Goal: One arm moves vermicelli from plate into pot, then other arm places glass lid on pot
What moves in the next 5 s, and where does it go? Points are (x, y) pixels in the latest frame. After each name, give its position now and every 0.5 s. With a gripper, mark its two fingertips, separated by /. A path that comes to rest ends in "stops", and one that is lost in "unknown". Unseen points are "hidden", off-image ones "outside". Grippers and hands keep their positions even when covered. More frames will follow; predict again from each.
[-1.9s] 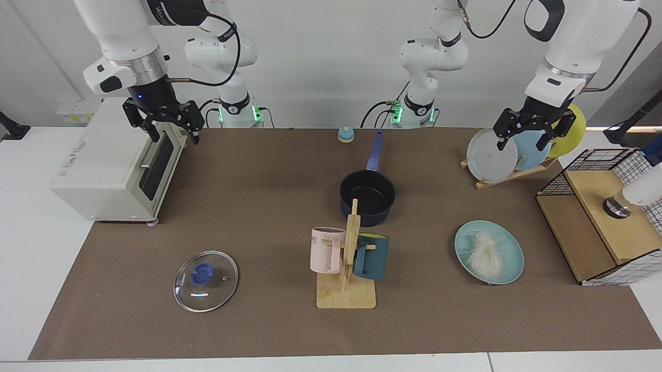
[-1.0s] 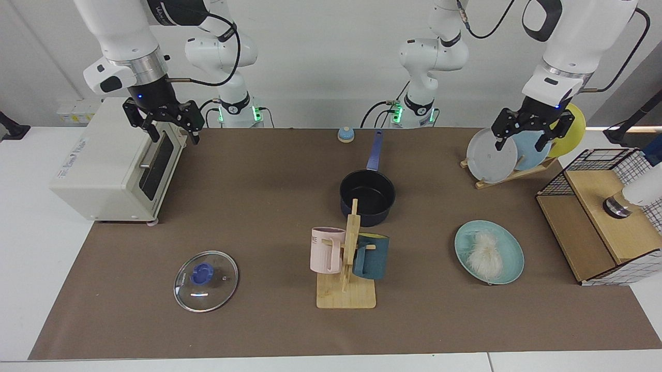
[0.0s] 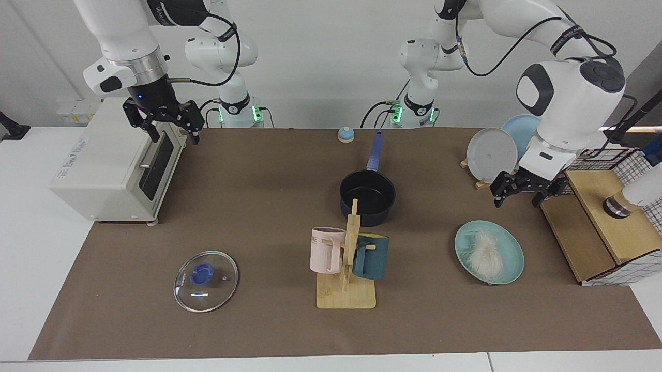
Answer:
white vermicelli bundle: (485, 255) (485, 255) (485, 255) (485, 257) (484, 259) (482, 260) (482, 260) (482, 260) (468, 243) (417, 210) (389, 204)
robot's left gripper: (499, 205)/(533, 205) (488, 238)/(520, 237) (475, 258)/(505, 257) (466, 258)/(495, 257) (462, 261)/(490, 259) (460, 261)/(487, 259) (462, 260)/(487, 258) (469, 259)/(483, 258) (465, 235)/(478, 235) (394, 201)/(408, 200) (366, 196)/(378, 195)

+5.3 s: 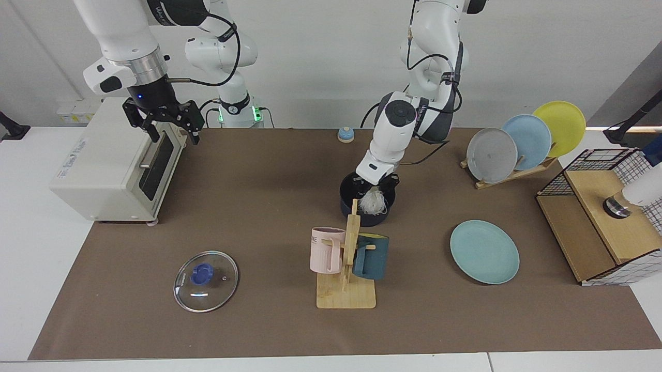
robot's left gripper: (364, 198)/(376, 197) (368, 193)/(397, 192) (406, 188)/(437, 188) (464, 164)/(499, 165) (483, 157)/(518, 158) (503, 151)/(539, 153) (486, 146)/(522, 151) stops
robot's right gripper: (159, 141)/(196, 143) (159, 141)/(196, 143) (159, 141)/(196, 143) (159, 141)/(196, 143) (159, 141)/(196, 143) (159, 141)/(196, 143) (159, 141)/(196, 143) (159, 141)/(196, 143) (159, 140)/(195, 142) (143, 140)/(179, 144) (161, 248)/(198, 250)

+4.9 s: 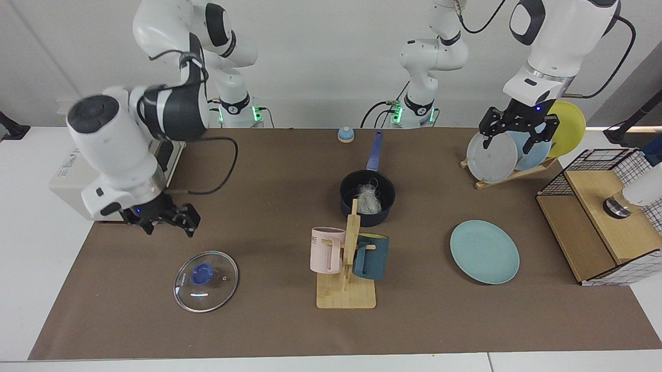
glass lid with blue knob: (206, 281) (206, 281) (206, 281) (206, 281) (196, 277) (208, 216) (290, 166) (341, 152) (361, 168) (363, 180) (364, 186)
robot's right gripper: (154, 232)/(192, 235) (182, 280)/(216, 281) (181, 278)/(214, 279) (185, 276)/(216, 277) (185, 272)/(206, 272) (194, 210)/(217, 208) (289, 151)/(310, 153) (333, 142)/(352, 144) (353, 159)/(372, 161) (354, 173)/(373, 175) (356, 177)/(374, 179)

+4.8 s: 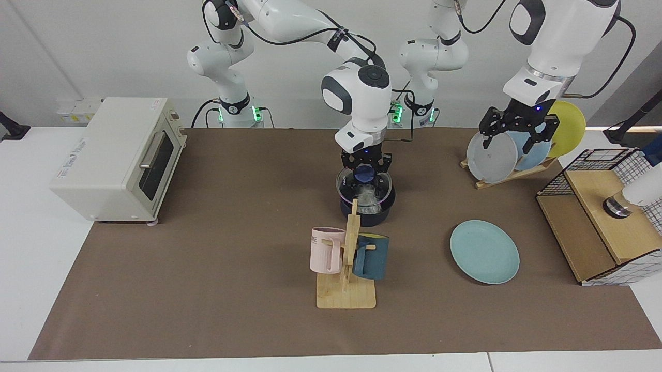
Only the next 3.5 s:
robot's right gripper: (356, 176)/(374, 179) (357, 178)/(375, 180) (359, 181)/(377, 183) (360, 184)/(379, 186) (361, 185)/(379, 187) (347, 170)/(377, 174) (275, 136)/(310, 139) (200, 136)/(237, 138)

